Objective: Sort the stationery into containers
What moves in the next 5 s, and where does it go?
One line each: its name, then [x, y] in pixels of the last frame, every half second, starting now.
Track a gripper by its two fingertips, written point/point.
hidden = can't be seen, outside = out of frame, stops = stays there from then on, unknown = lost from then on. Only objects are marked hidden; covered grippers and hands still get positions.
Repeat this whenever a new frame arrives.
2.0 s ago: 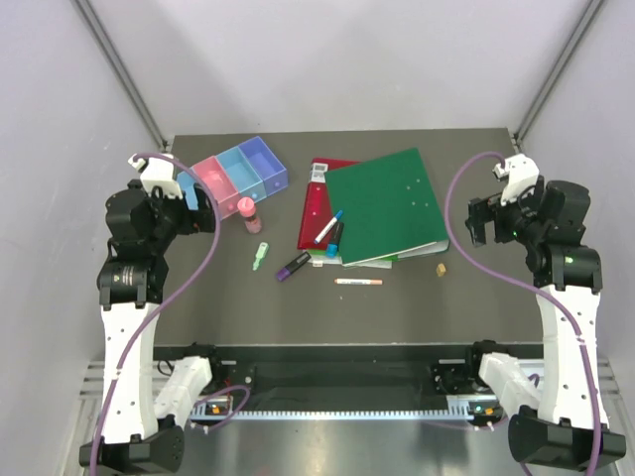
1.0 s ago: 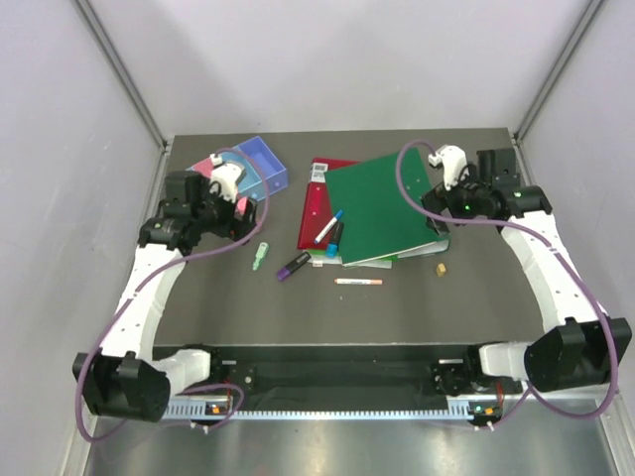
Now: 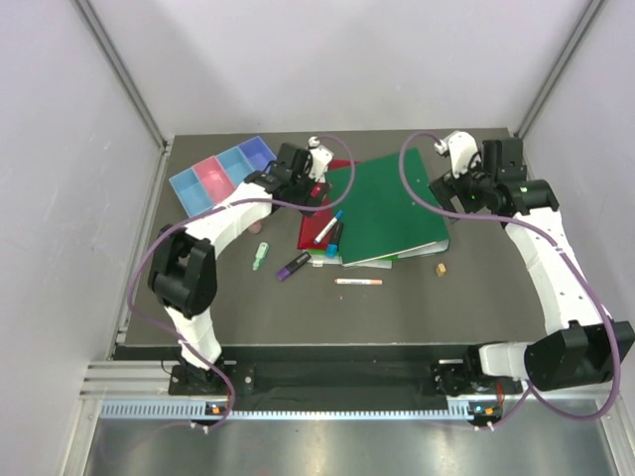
white marker with blue cap: [328, 227] [328, 227] hidden hidden hidden hidden hidden hidden hidden hidden [189, 207]
robot's left gripper: [287, 188]/[313, 207] [298, 211]/[322, 230] [300, 219]/[323, 237] [316, 235]/[323, 241] [321, 236]/[321, 236] [305, 204]/[306, 204] [240, 177]/[241, 177] [193, 180]/[193, 180] [193, 197]/[193, 197] [185, 207]/[201, 204] [191, 189]/[210, 187]
robot's right gripper: [444, 207]/[477, 185] [447, 205]/[481, 183] [449, 200]/[484, 178] [448, 196]/[484, 175] stops

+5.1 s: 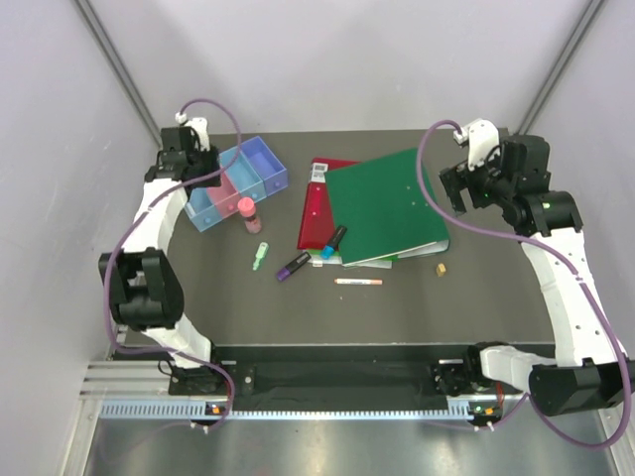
black highlighter with blue cap: [333, 242] [333, 242] [333, 242] hidden [331, 239] hidden hidden [217, 176] [217, 180] [215, 186] [212, 191]
robot's left gripper: [199, 178]/[219, 178] [289, 208]/[304, 222] [320, 243]/[331, 257] [321, 242]/[332, 254] [329, 245]/[332, 248] [312, 210]/[317, 214] [240, 162]/[247, 164] [213, 172]/[221, 172] [210, 180]/[217, 178] [209, 189]/[216, 187] [208, 185]/[222, 183]
robot's right gripper: [451, 194]/[488, 173] [450, 199]/[488, 178] [451, 200]/[488, 180] [451, 202]/[488, 181] [451, 202]/[488, 182] [445, 212]/[481, 192] [439, 210]/[473, 191] stops

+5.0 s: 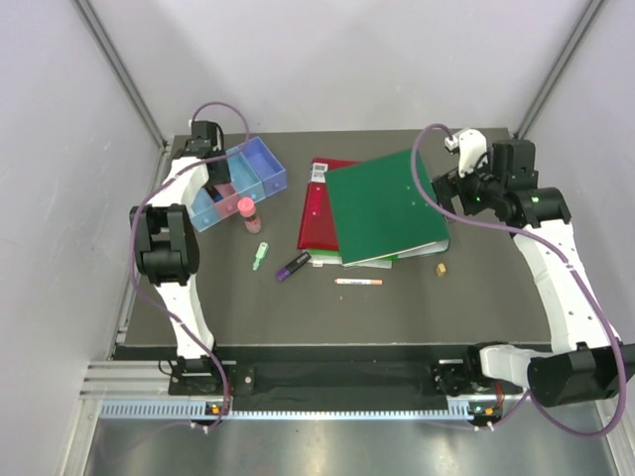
dark green binder: [385, 207] [385, 207] [385, 207] [385, 207] [385, 207] [386, 207] [383, 207] [379, 203] [380, 199] [381, 196] [381, 192]
red folder: [352, 206] [352, 206] [352, 206] [352, 206] [352, 206] [355, 207] [359, 207] [363, 206] [366, 203] [367, 200] [368, 196]
light green folder: [357, 215] [357, 215] [357, 215] [357, 215] [357, 215] [360, 215] [365, 215] [368, 212] [371, 209] [372, 206] [373, 202]
clear document sleeve: [352, 221] [352, 221] [352, 221] [352, 221] [352, 221] [352, 221] [353, 221] [356, 218] [359, 215] [360, 212] [361, 208]
robot's left gripper: [208, 185]/[223, 182] [227, 142]/[242, 143] [297, 183]/[310, 189] [288, 195]/[299, 201] [293, 209]/[299, 214] [300, 217]/[301, 218] [306, 219]/[307, 220] [310, 220]/[310, 221] [321, 200]/[321, 201] [326, 203]/[327, 204] [299, 171]/[317, 183]
robot's right gripper: [439, 206]/[473, 187] [422, 203]/[453, 182] [445, 199]/[480, 186] [448, 203]/[483, 193] [454, 203]/[489, 194] [451, 216]/[484, 207] [441, 226]/[473, 216] [433, 227]/[464, 215] [435, 209]/[466, 195] [442, 197]/[474, 184] [431, 212]/[458, 188]

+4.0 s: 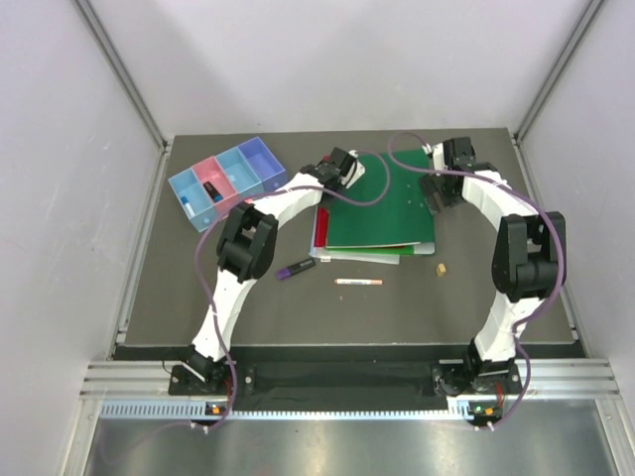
dark green binder: [380, 199] [381, 196] [381, 192] [382, 188] [383, 184] [384, 181] [384, 177] [385, 173] [386, 170] [387, 166] [387, 162]
red folder: [366, 203] [367, 200] [368, 196] [369, 193] [369, 190] [370, 186] [371, 183] [372, 179] [373, 176] [374, 172] [374, 169]
light green folder: [371, 209] [372, 206] [373, 202] [373, 198] [374, 195] [375, 191] [376, 188] [376, 184] [377, 180] [378, 177] [379, 173]
clear document sleeve: [359, 215] [360, 212] [361, 208] [361, 204] [362, 201] [363, 197] [364, 193] [364, 190] [365, 186] [366, 183] [367, 179]
robot's left gripper: [320, 201]/[321, 202] [327, 203]/[328, 204] [303, 173]/[318, 183] [255, 166]/[289, 186] [237, 157]/[275, 177] [237, 158]/[274, 179] [240, 159]/[277, 179] [240, 161]/[277, 181] [243, 165]/[278, 186] [247, 171]/[281, 190] [286, 180]/[317, 195]
robot's right gripper: [435, 210]/[466, 197] [440, 199]/[473, 186] [434, 207]/[462, 184] [396, 268]/[407, 236] [380, 294]/[383, 262] [372, 298]/[374, 268] [367, 289]/[370, 261] [371, 271]/[377, 244] [371, 247]/[379, 221] [373, 234]/[382, 209] [402, 212]/[422, 185]

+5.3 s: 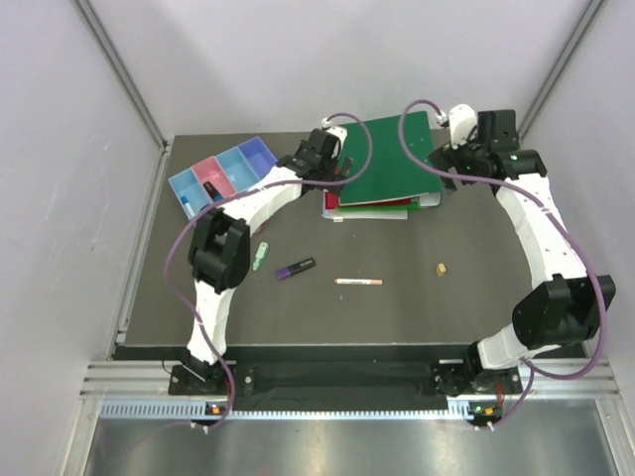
dark green binder: [388, 160] [394, 160] [401, 160] [408, 160] [414, 160] [421, 160] [427, 160] [434, 160] [440, 160] [447, 160] [453, 160]
red folder: [375, 167] [381, 167] [387, 167] [394, 167] [400, 167] [406, 167] [412, 168] [419, 168] [425, 168] [431, 168] [437, 168]
light green folder: [379, 171] [385, 171] [392, 171] [398, 171] [405, 171] [411, 171] [417, 171] [424, 171] [430, 171] [437, 171] [443, 171]
clear document sleeve: [367, 177] [374, 177] [380, 177] [387, 177] [393, 178] [399, 178] [406, 178] [412, 178] [419, 179] [425, 179] [432, 179]
robot's left gripper: [307, 175]/[336, 186] [310, 178]/[337, 185] [326, 176]/[352, 176] [355, 179]/[379, 180] [363, 184]/[387, 186] [304, 166]/[332, 170] [286, 143]/[319, 154] [243, 126]/[282, 142] [238, 131]/[277, 148] [239, 140]/[277, 156] [240, 143]/[277, 159]
robot's right gripper: [445, 180]/[479, 160] [486, 174]/[526, 163] [504, 172]/[548, 163] [512, 169]/[558, 162] [503, 174]/[547, 167] [420, 182]/[451, 167] [362, 196]/[385, 178] [353, 209]/[373, 191] [365, 197]/[386, 182] [397, 180]/[421, 168] [387, 182]/[411, 167]

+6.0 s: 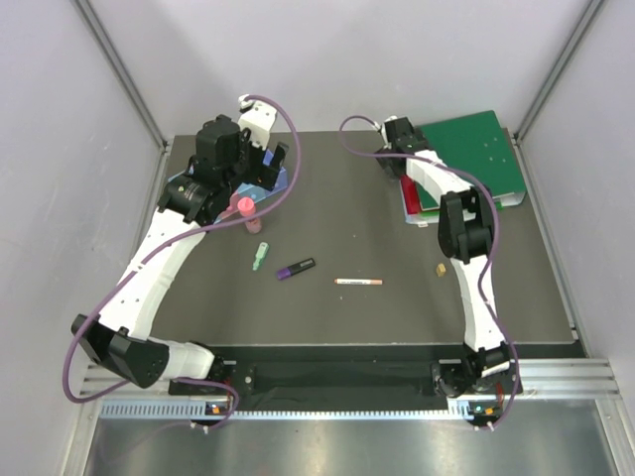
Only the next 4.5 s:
black highlighter with blue cap: hidden hidden hidden hidden [212, 191] [212, 191] [212, 191] [214, 191] [224, 186] [258, 184]
dark green binder: [466, 161] [466, 161] [493, 161] [499, 161] stops
red folder: [449, 169] [450, 169] [473, 165] stops
light green folder: [455, 172] [456, 172] [479, 169] stops
clear document sleeve: [444, 179] [445, 179] [466, 176] stops
blue and pink compartment organizer: [229, 182] [229, 182] [229, 182] [229, 182] [229, 182] [229, 182] [229, 182] [230, 182] [242, 180] [276, 181]
robot's left gripper: [237, 147]/[274, 165] [238, 145]/[275, 162] [239, 143]/[276, 161] [242, 151]/[277, 170] [207, 156]/[243, 168] [206, 151]/[240, 154] [215, 178]/[245, 178] [227, 181]/[242, 181] [239, 182]/[243, 182] [275, 183]/[279, 183]
robot's right gripper: [400, 174]/[426, 158] [400, 177]/[426, 161] [424, 172]/[451, 156] [422, 173]/[448, 155] [415, 161]/[444, 139] [420, 172]/[449, 150] [424, 177]/[453, 154] stops

